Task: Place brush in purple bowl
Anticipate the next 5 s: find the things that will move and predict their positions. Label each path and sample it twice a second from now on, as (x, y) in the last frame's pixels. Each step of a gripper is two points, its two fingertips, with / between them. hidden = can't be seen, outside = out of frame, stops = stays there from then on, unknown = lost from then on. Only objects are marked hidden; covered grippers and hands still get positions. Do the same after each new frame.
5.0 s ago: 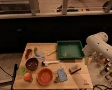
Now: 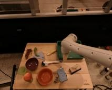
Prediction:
robot's right gripper: (64, 60)/(62, 49) (63, 61)/(60, 50) (61, 61)/(59, 50) (61, 61)/(59, 51) (60, 63)/(57, 52) (59, 64)/(55, 54) (57, 65)/(52, 56) (57, 66)/(53, 56) (56, 63)/(54, 59) (55, 62)/(55, 61) (55, 61)/(55, 61)

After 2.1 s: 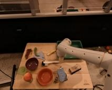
white dish brush: (52, 63) (52, 63) (52, 63) (52, 62) (52, 62) (52, 62) (52, 63) (52, 62) (52, 62) (51, 61) (50, 61)
robot's right gripper: (60, 63)/(57, 52) (58, 64)/(54, 54) (57, 65)/(52, 56) (57, 65)/(53, 57) (56, 63)/(55, 60) (55, 62)/(55, 61) (55, 61)/(55, 61) (55, 61)/(55, 60) (56, 60)/(55, 60) (55, 61)/(55, 60) (53, 60)/(53, 59)

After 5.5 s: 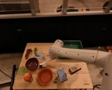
white dish brush: (48, 61) (45, 60) (48, 60) (47, 59) (44, 59) (40, 58) (36, 58) (35, 58) (34, 58) (34, 59) (35, 60)
robot's right gripper: (51, 59)/(50, 58) (47, 59)/(47, 58) (51, 58)/(51, 57) (50, 57)/(50, 56) (47, 57)/(46, 56) (43, 56)/(42, 55) (39, 56)/(38, 55) (37, 56)/(37, 56) (36, 57)/(35, 56) (38, 60)/(33, 54) (39, 62)/(32, 52)

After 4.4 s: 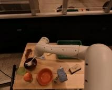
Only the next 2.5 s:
white dish brush: (34, 58) (35, 60) (35, 61) stops
robot's right gripper: (37, 60)/(34, 54) (39, 62)/(32, 52) stops

